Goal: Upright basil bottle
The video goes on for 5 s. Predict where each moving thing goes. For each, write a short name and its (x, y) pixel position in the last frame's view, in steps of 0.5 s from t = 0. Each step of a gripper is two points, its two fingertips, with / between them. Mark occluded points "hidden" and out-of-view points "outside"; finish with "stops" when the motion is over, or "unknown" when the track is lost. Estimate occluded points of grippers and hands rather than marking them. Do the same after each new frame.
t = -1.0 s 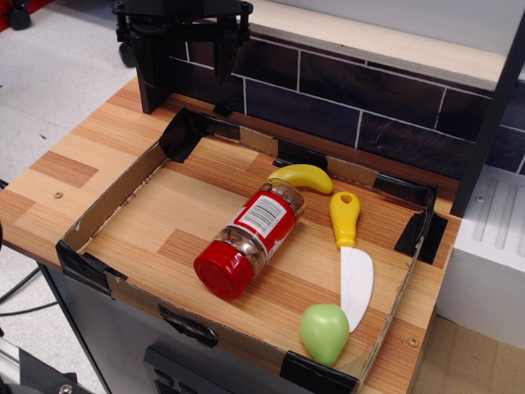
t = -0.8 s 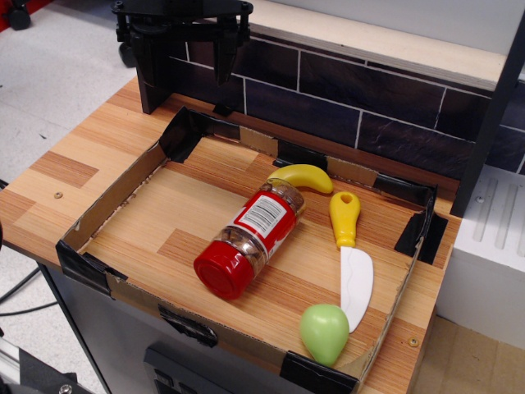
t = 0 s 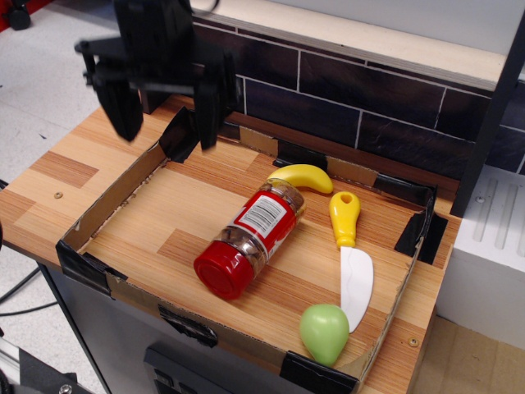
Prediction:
basil bottle with red cap: (250, 239) (250, 239) (250, 239) (250, 239) (250, 239) (248, 243) (245, 247) (236, 232) (230, 213) (235, 211) (232, 222)
black robot gripper: (129, 139)/(208, 149) (149, 202)/(222, 223) (171, 240)/(239, 270) (180, 256)/(246, 286) (184, 269)/(248, 301) (180, 276)/(242, 309) (176, 283)/(235, 317) (172, 249)/(238, 280) (172, 212)/(245, 238) (180, 202)/(255, 223) (180, 206)/(257, 223)

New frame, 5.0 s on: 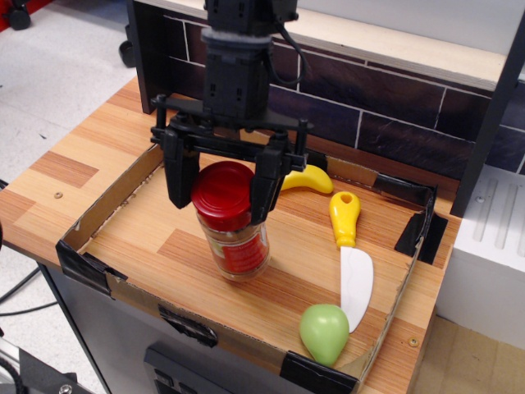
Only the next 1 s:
black robot gripper: (180, 206)/(257, 223) (181, 208)/(259, 224) (180, 194)/(259, 209)

